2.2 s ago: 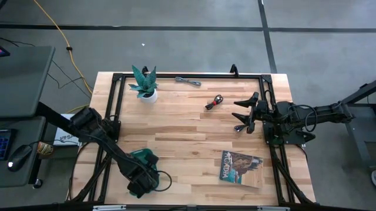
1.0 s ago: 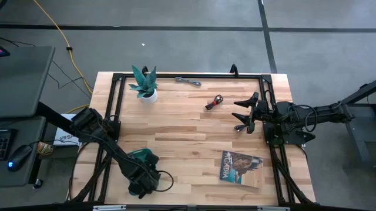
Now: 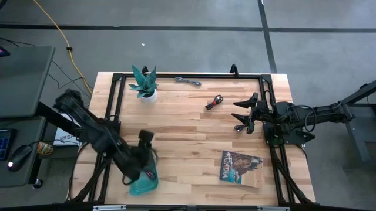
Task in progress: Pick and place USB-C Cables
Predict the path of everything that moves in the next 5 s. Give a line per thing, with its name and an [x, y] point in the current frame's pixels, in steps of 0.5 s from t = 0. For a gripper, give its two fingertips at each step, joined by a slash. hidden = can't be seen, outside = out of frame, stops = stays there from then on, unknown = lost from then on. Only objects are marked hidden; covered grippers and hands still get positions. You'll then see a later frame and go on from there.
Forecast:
robot's left gripper: [158, 150]/[155, 158] [169, 109]/[169, 118] [162, 109]/[161, 117] stops
robot's right gripper: [232, 113]/[233, 104] [229, 115]/[231, 105] [230, 113]/[232, 104] [230, 114]/[232, 104] [228, 120]/[230, 111] [234, 131]/[237, 123] [238, 133]/[243, 130] [240, 125]/[246, 120] [247, 120]/[254, 115] [246, 130]/[249, 122] [245, 134]/[246, 125]

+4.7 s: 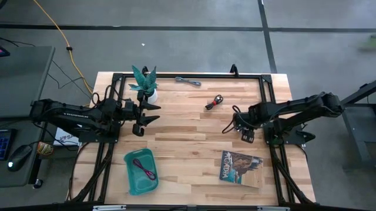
black coiled cable: [243, 127] [243, 127] [243, 127] [243, 127] [243, 127] [244, 127] [244, 131] [242, 129] [228, 122] [214, 114] [214, 110]
robot's right gripper: [246, 132]/[249, 123] [244, 133]/[245, 124] [241, 133]/[243, 125] [242, 133]/[244, 125] [241, 132]/[244, 124] [241, 131]/[243, 126] [242, 129]/[242, 129] [243, 130]/[243, 129] [225, 125]/[225, 124] [212, 114]/[212, 113] [212, 110]/[212, 109]

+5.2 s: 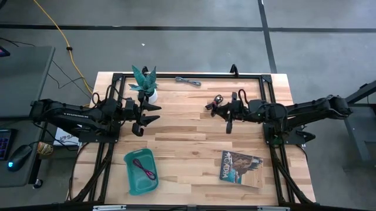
black coiled cable: [214, 110] [214, 110] [214, 110] [211, 111] [206, 114] [200, 117] [194, 121] [192, 123] stops
robot's left gripper: [161, 109]/[160, 116] [162, 110]/[161, 117] [164, 110]/[163, 117] [164, 110]/[163, 117] [179, 117]/[178, 125] [189, 117]/[189, 124] [188, 117]/[189, 127] [189, 116]/[190, 129] [191, 120]/[191, 132] [199, 125]/[198, 137] [199, 127]/[198, 134]
robot's right gripper: [212, 110]/[212, 109] [212, 111]/[212, 110] [212, 111]/[213, 111] [210, 112]/[211, 112] [199, 117]/[199, 117] [192, 123]/[192, 123] [191, 123]/[191, 123] [191, 128]/[191, 127] stops

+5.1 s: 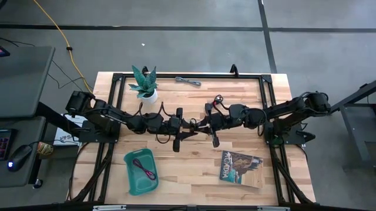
black coiled cable: [193, 126] [193, 125] [193, 123] [194, 123] [181, 119] [165, 113] [158, 111] [159, 111] [159, 113] [154, 138] [147, 166]
robot's left gripper: [199, 128]/[198, 132] [198, 130]/[198, 130] [198, 129]/[198, 129] [198, 128]/[198, 129] [186, 119]/[186, 119] [165, 113]/[165, 113] [166, 116]/[166, 116] [166, 116]/[166, 116] [167, 118]/[167, 118] [161, 143]/[161, 144] [148, 167]/[148, 168]
robot's right gripper: [191, 130]/[191, 129] [191, 128]/[191, 125] [191, 125]/[191, 120] [191, 127]/[191, 116] [201, 128]/[201, 117] [211, 121]/[213, 110] [227, 121]/[227, 111] stops

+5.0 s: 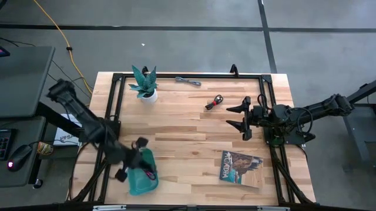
robot's left gripper: [148, 167]/[148, 168] [143, 165]/[143, 165] [143, 164]/[142, 164] [144, 163]/[144, 163] [143, 163]/[143, 163] [144, 163]/[144, 163] [146, 162]/[145, 164] [147, 160]/[144, 165] [148, 160]/[144, 167] [144, 157]/[140, 165] [152, 138]/[149, 148]

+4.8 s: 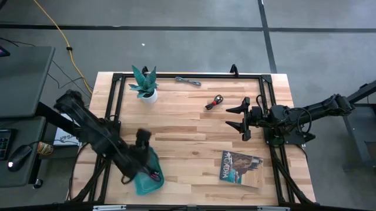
robot's left gripper: [152, 149]/[149, 157] [153, 129]/[151, 140] [166, 106]/[165, 116] [163, 113]/[162, 122] [161, 110]/[160, 119] stops
robot's right gripper: [225, 121]/[226, 111] [225, 121]/[226, 111] [225, 122]/[225, 111] [225, 122]/[225, 111] [225, 122]/[225, 111] [219, 108]/[224, 101] [215, 96]/[223, 92] [215, 97]/[223, 95] [214, 95]/[221, 91] [219, 104]/[220, 95] [215, 105]/[214, 97]

